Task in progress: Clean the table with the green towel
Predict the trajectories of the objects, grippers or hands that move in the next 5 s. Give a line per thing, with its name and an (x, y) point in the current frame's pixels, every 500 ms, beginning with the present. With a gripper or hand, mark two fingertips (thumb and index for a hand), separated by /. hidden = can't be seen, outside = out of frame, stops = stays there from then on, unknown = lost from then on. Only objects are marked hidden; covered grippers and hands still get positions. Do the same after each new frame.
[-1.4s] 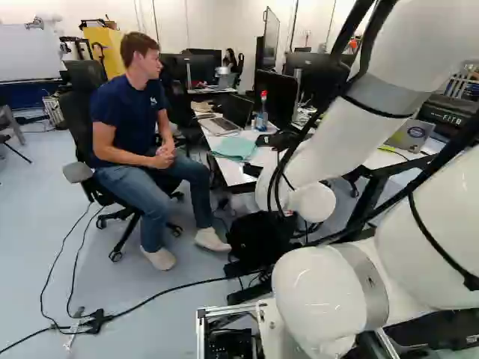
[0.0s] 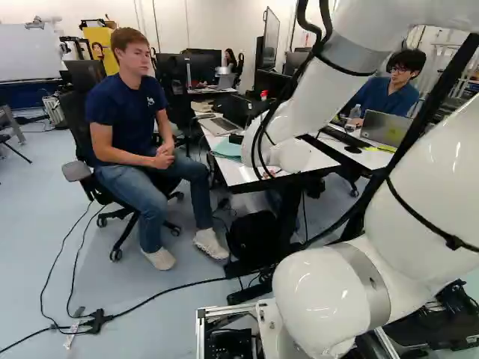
human hand on the left: (170, 154)/(174, 160) (162, 155)/(166, 161) (155, 156)/(159, 162) (150, 157)/(153, 163) (153, 156)/(157, 161) stops
human hand on the right: (159, 149)/(158, 155) (152, 149)/(151, 155) (144, 150)/(143, 156) (139, 150)/(138, 156) (143, 149)/(142, 155) stops
robot's right gripper: (233, 136)/(263, 134) (229, 131)/(258, 130) (226, 128)/(255, 129) (223, 125)/(250, 128) (221, 124)/(248, 129) (221, 128)/(246, 133) (221, 134)/(245, 139) (221, 141)/(245, 145) (221, 141)/(245, 146) (230, 144)/(234, 145) (230, 144)/(234, 145)

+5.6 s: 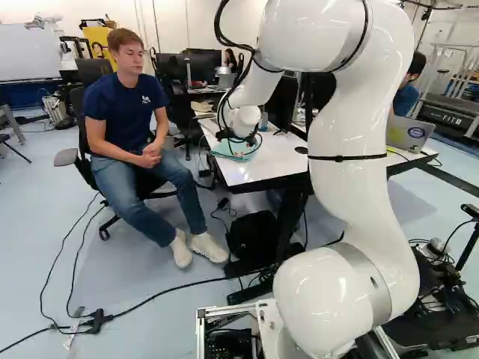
green towel: (235, 149) (235, 149) (234, 149) (234, 149) (234, 149) (234, 146) (235, 142) (238, 137) (247, 137) (257, 139) (268, 140)
robot's right gripper: (221, 141)/(245, 146) (221, 144)/(245, 148) (222, 145)/(244, 149) (229, 147)/(236, 149) (231, 145)/(233, 146) (231, 139)/(233, 139) (231, 132)/(234, 133) (233, 126)/(235, 126) (242, 127)/(244, 128) (253, 129)/(255, 129) (264, 130)/(267, 130)

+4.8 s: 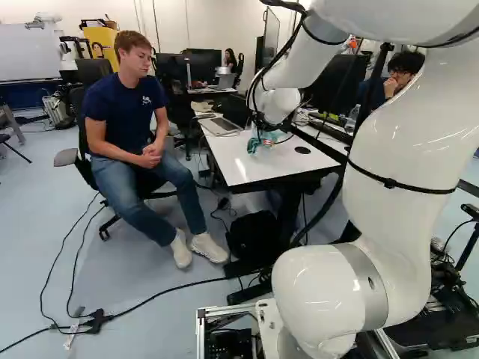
green towel: (263, 140) (274, 140) (284, 141) (289, 144) (289, 149) (287, 154) stops
robot's right gripper: (260, 129)/(262, 130) (271, 130)/(273, 131) (281, 130)/(283, 131) (286, 133)/(289, 133) (285, 139)/(287, 140) (284, 146)/(286, 147) (283, 149)/(285, 150) (283, 150)/(285, 150) (282, 151)/(285, 152) (282, 152)/(285, 153) (287, 151)/(290, 152)

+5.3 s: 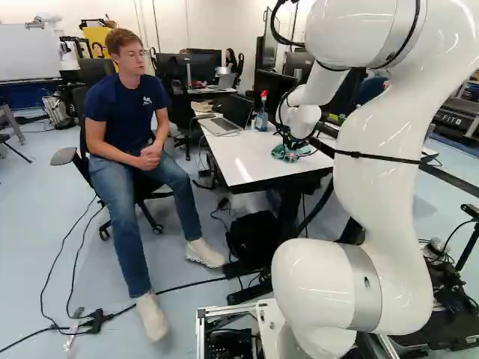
green towel: (290, 152) (284, 149) (278, 151) (272, 153) (279, 157) (289, 160) (301, 161) (297, 156) (287, 154) (279, 153) (275, 155)
robot's right gripper: (288, 149)/(290, 150) (280, 146)/(282, 146) (271, 146)/(273, 146) (270, 150)/(272, 150) (280, 153)/(282, 154) (290, 157)/(293, 158) (301, 157)/(303, 158) (297, 153)/(299, 153) (287, 148)/(289, 149) (278, 147)/(280, 147) (274, 151)/(276, 151)

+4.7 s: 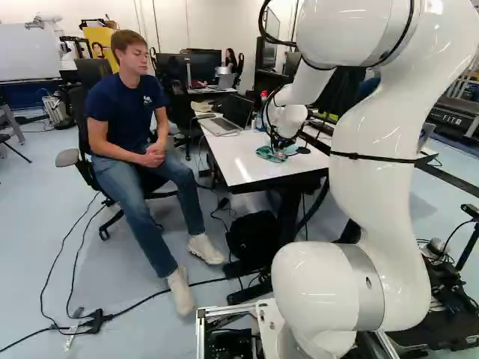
green towel: (275, 153) (275, 157) (285, 159) (295, 159) (292, 155) (285, 152) (276, 152) (275, 156) (278, 159) (281, 160) (284, 161)
robot's right gripper: (275, 148)/(277, 149) (276, 152)/(278, 153) (286, 155)/(288, 156) (296, 155)/(298, 156) (294, 151)/(296, 152) (283, 148)/(285, 149) (274, 148)/(276, 148) (273, 152)/(275, 153) (280, 156)/(282, 157) (281, 152)/(283, 153) (282, 150)/(285, 151)

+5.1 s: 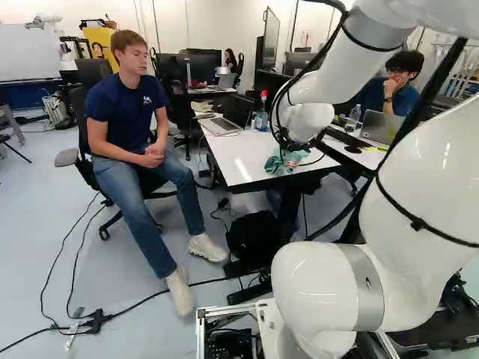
green towel: (285, 161) (287, 162) (287, 162) (285, 161) (278, 159) (266, 155) (257, 150) (248, 146) (239, 143) (230, 142) (230, 146)
robot's right gripper: (283, 149)/(286, 150) (285, 151)/(287, 151) (285, 151)/(287, 151) (285, 150)/(287, 151) (276, 147)/(279, 148) (264, 143)/(267, 144) (256, 139)/(258, 139) (246, 135)/(248, 136) (236, 132)/(238, 133) (228, 131)/(230, 131) (221, 129)/(237, 132)

